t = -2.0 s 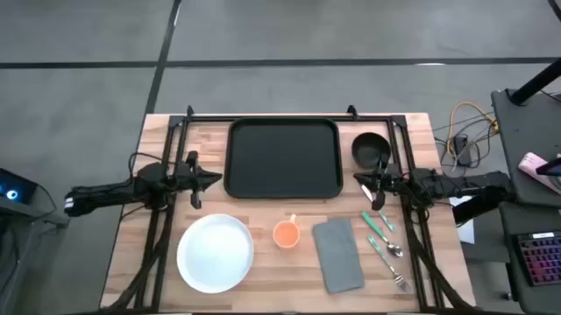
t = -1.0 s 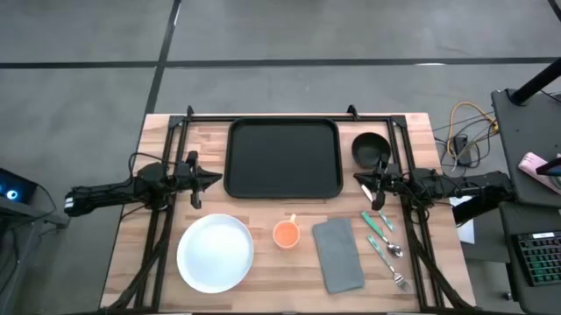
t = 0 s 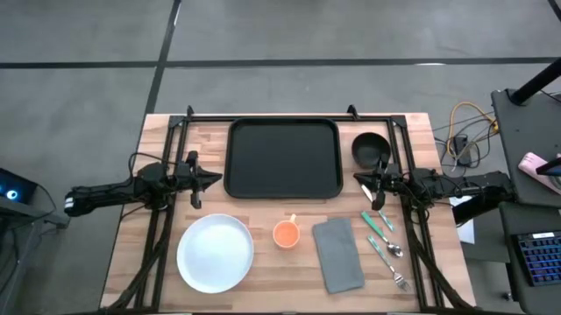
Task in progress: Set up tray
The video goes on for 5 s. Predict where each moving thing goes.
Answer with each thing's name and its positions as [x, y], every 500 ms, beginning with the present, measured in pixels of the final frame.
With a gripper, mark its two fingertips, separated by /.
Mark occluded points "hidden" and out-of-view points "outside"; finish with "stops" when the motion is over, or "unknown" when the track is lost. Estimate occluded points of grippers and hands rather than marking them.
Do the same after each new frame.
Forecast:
robot's left gripper: [222, 176]/[222, 176] [222, 176]/[222, 176] [222, 176]/[222, 176] [221, 172]/[221, 177] [219, 165]/[218, 170] [245, 172]/[244, 179] [269, 195]/[267, 204] [286, 222]/[284, 233] [293, 221]/[290, 237] [285, 212]/[284, 230] [285, 212]/[286, 229]

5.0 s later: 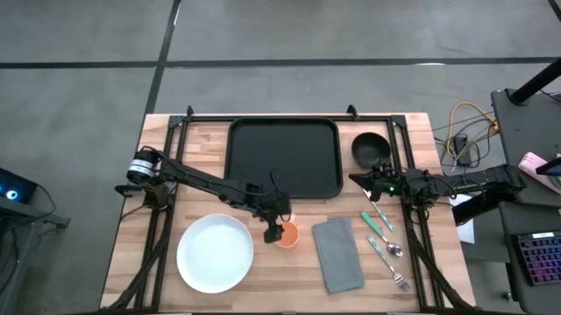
orange mug: [286, 234] [286, 234] [286, 234] [283, 236] [288, 227] [285, 172] [260, 134] [246, 129] stops
robot's left gripper: [285, 212]/[286, 229] [286, 214]/[287, 227] [286, 217]/[287, 225] [286, 224]/[286, 224] [290, 216]/[290, 216] [285, 153]/[285, 153] [254, 117]/[254, 117] [244, 118]/[244, 118] [244, 117]/[244, 118] [239, 100]/[246, 111] [273, 58]/[277, 75]

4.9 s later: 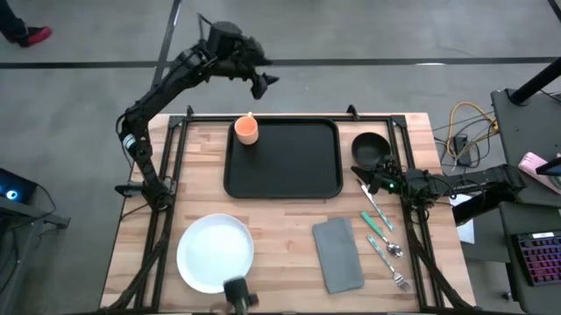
white plate: [215, 253] [215, 253] [215, 253] [215, 253] [215, 253] [215, 253] [215, 253] [216, 252] [222, 249] [238, 245] [260, 240]
robot's left gripper: [267, 62]/[273, 77] [290, 81]/[290, 103] [292, 145]/[289, 167] [286, 203]/[280, 224] [262, 245]/[256, 266] [232, 277]/[225, 296] [213, 286]/[204, 303] [212, 276]/[204, 292] [213, 288]/[212, 290] [223, 285]/[223, 285] [246, 280]/[246, 280]

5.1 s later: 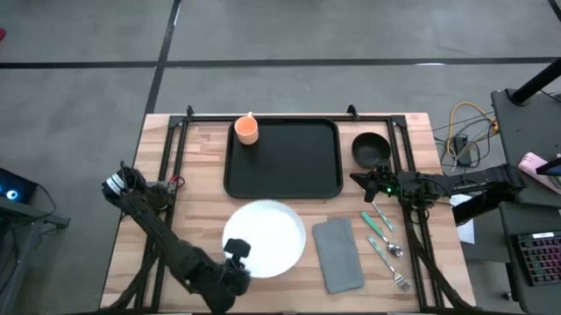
white plate: [264, 239] [282, 195] [294, 161] [288, 155] stops
robot's left gripper: [250, 274]/[250, 274] [274, 227]/[274, 227] [287, 186]/[287, 186] [277, 182]/[277, 182] [275, 181]/[275, 181] [276, 177]/[275, 178] [282, 166]/[279, 176] [272, 159]/[273, 166] [230, 168]/[230, 168] [216, 173]/[216, 173] [216, 175]/[216, 175]
robot's right gripper: [350, 175]/[350, 175] [350, 175]/[350, 175] [350, 175]/[350, 175] [350, 175]/[350, 175] [350, 175]/[350, 175] [350, 175]/[350, 175] [350, 175]/[350, 175] [349, 175]/[349, 175] [356, 168]/[360, 162] [353, 173]/[361, 163] [354, 174]/[363, 166]

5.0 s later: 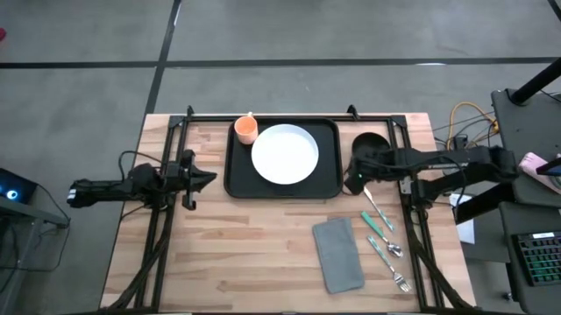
black bowl: [371, 151] [371, 151] [371, 151] [371, 151] [365, 148] [360, 146] [350, 142] [314, 137] [292, 141] [287, 148] [285, 150]
robot's right gripper: [354, 174]/[363, 166] [349, 156]/[360, 149] [346, 157]/[358, 150] [348, 163]/[359, 157] [352, 162]/[356, 160] [354, 162]/[355, 162] [332, 153]/[332, 153] [299, 150]/[299, 150] [281, 158]/[281, 158] [280, 167]/[280, 167] [279, 170]/[279, 168]

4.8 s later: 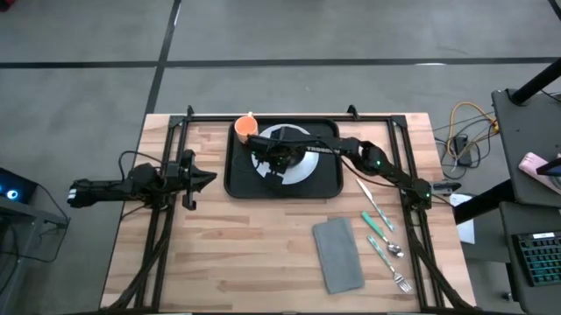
robot's right gripper: [279, 168]/[279, 168] [277, 167]/[282, 160] [295, 162]/[303, 151] [350, 192]/[360, 183] [375, 206]/[386, 201] [373, 212]/[384, 207] [374, 212]/[384, 207] [376, 214]/[381, 211] [377, 213]/[377, 213] stops

